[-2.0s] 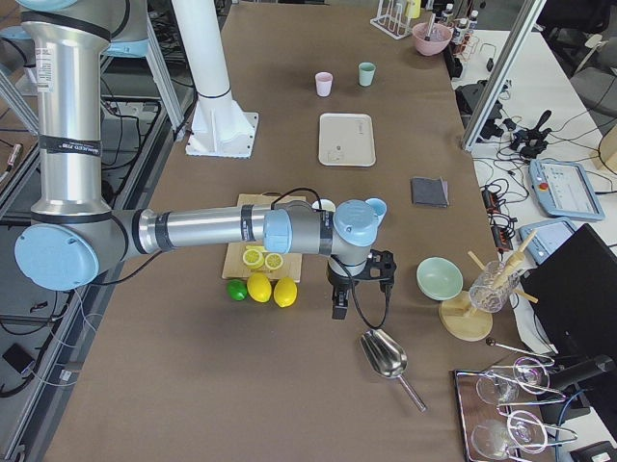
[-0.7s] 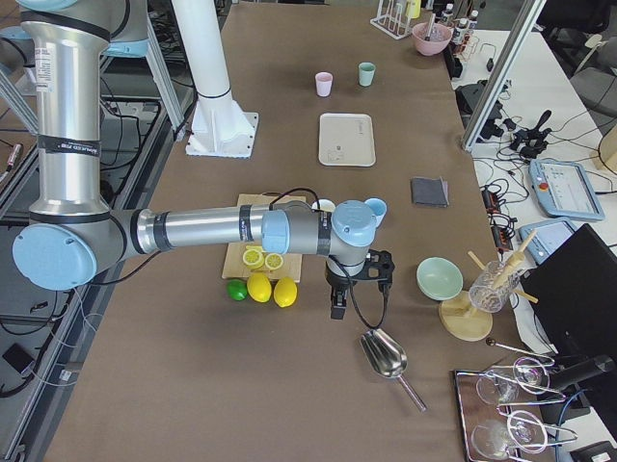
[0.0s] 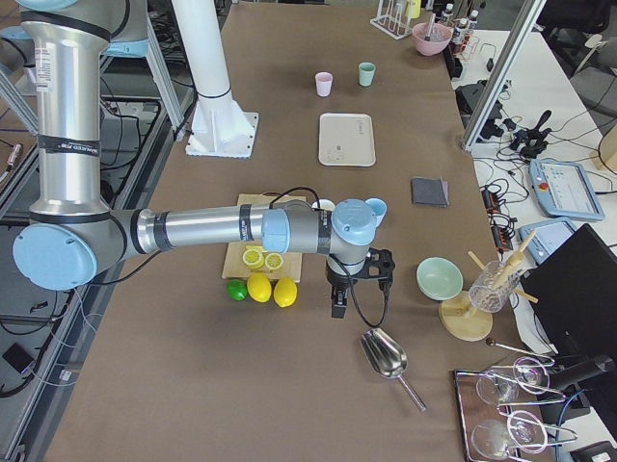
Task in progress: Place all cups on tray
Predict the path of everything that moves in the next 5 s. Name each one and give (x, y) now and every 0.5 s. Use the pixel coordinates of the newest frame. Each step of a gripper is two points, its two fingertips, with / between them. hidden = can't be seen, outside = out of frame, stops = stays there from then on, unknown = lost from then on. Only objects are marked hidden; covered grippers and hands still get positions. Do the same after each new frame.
cream white cup: (324, 215) (324, 215) (324, 215) (324, 215) (324, 215) (324, 215) (324, 215) (324, 215) (324, 215) (325, 211) (330, 195)
robot's left gripper: outside outside outside outside outside outside/(357, 5) (352, 14)/(353, 21) stops
robot's right gripper: (338, 279)/(336, 311) (338, 278)/(337, 311) (339, 275)/(338, 308) (341, 273)/(339, 306) (344, 268)/(344, 300) (354, 240)/(355, 269) (352, 214)/(352, 239) (336, 199)/(335, 221) (325, 202)/(324, 224) (318, 207)/(317, 226) (317, 217)/(317, 219)

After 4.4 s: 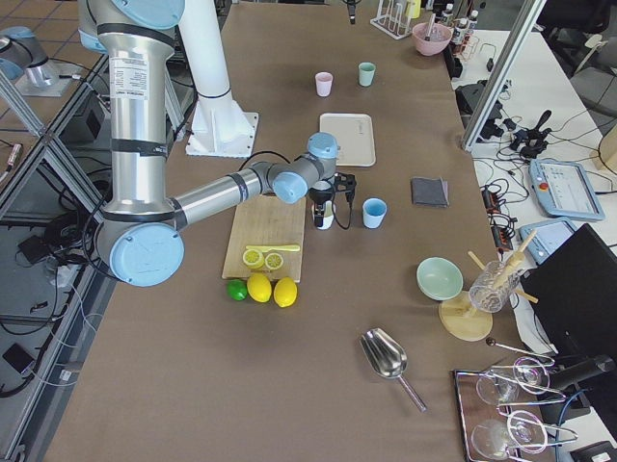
cream white cup: (324, 215) (329, 199) (334, 184) (339, 166) (342, 144) (343, 137) (339, 140) (335, 142) stops
robot's left gripper: (350, 16)/(350, 24) (350, 17)/(350, 24) (351, 16)/(351, 24) (347, 25)/(348, 33) (338, 46)/(340, 54) (334, 56)/(335, 64) (331, 60)/(333, 69) (331, 60)/(333, 69) (329, 62)/(331, 71) (327, 66)/(328, 75) (324, 71)/(324, 80)
robot's right gripper: (320, 205)/(318, 226) (317, 216)/(317, 222) (323, 205)/(323, 206) (336, 168)/(336, 169) (339, 144)/(339, 145) (339, 138)/(339, 139) (332, 141)/(332, 142) (332, 143)/(332, 144) (332, 143)/(331, 146) (338, 130)/(336, 145) (345, 121)/(342, 138)

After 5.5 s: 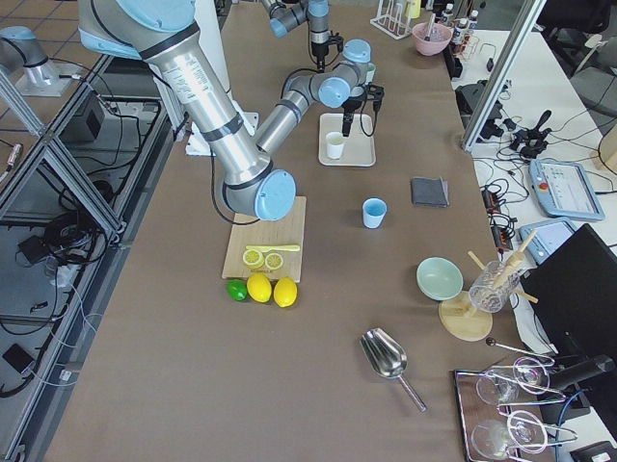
blue cup: (374, 213) (374, 213) (374, 213) (374, 213) (374, 213) (374, 213) (374, 213) (374, 213) (373, 213) (373, 204) (372, 174)
robot's left gripper: (320, 79)/(320, 82) (323, 77)/(323, 78) (331, 83)/(331, 83) (333, 98)/(333, 99) (333, 107)/(333, 107) (330, 108)/(331, 109) (329, 108)/(329, 109) (328, 102)/(330, 111) (329, 98)/(331, 109) (330, 96)/(332, 107) (340, 83)/(342, 94)
robot's right gripper: (348, 117)/(345, 136) (352, 116)/(348, 135) (360, 126)/(356, 145) (376, 148)/(376, 167) (384, 175)/(387, 195) (381, 196)/(385, 217) (379, 202)/(383, 223) (374, 207)/(377, 228) (369, 214)/(372, 231) (372, 215)/(373, 217) (376, 184)/(376, 185)

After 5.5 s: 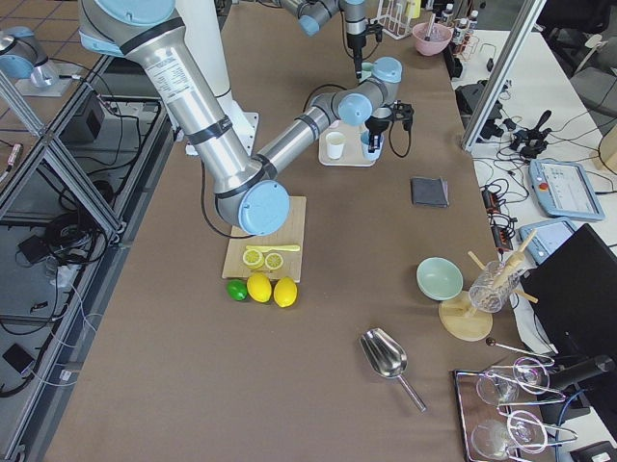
robot's left gripper: (358, 66)/(358, 77) (368, 53)/(368, 64) (370, 52)/(369, 63) (375, 47)/(374, 58) (376, 48)/(375, 59) (373, 53)/(371, 63) (368, 58)/(366, 68) (364, 68)/(364, 72) (369, 66)/(369, 67) (372, 70)/(372, 70) (358, 93)/(358, 94)
robot's right gripper: (370, 150)/(370, 150) (369, 140)/(369, 140) (363, 146)/(363, 146) (360, 147)/(360, 148) (362, 139)/(361, 148) (370, 127)/(368, 144) (377, 121)/(375, 139) (381, 116)/(378, 134) (384, 111)/(381, 131) (386, 119)/(384, 138) (390, 146)/(390, 167)

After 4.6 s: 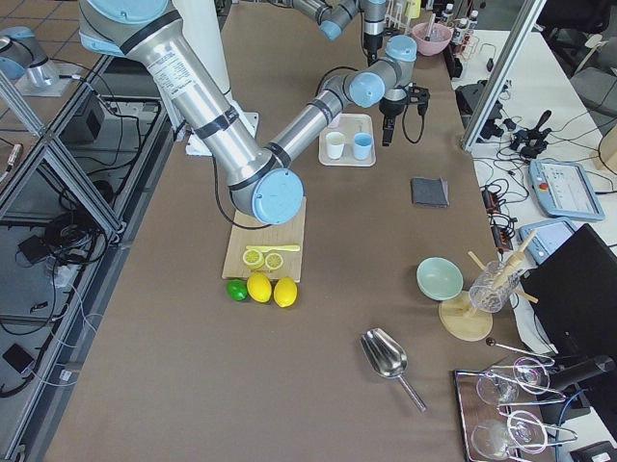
robot's left gripper: (369, 77)/(369, 77) (354, 97)/(354, 97) (353, 106)/(353, 106) (357, 110)/(357, 111) (358, 102)/(358, 111) (367, 74)/(369, 83) (382, 31)/(384, 40) outside/(381, 10) outside outside outside
robot's right gripper: (387, 125)/(385, 145) (390, 154)/(392, 175) (386, 167)/(388, 188) (385, 169)/(387, 190) (384, 171)/(386, 193) (375, 184)/(377, 208) (366, 211)/(368, 236) (357, 246)/(358, 273) (344, 271)/(344, 301) stops

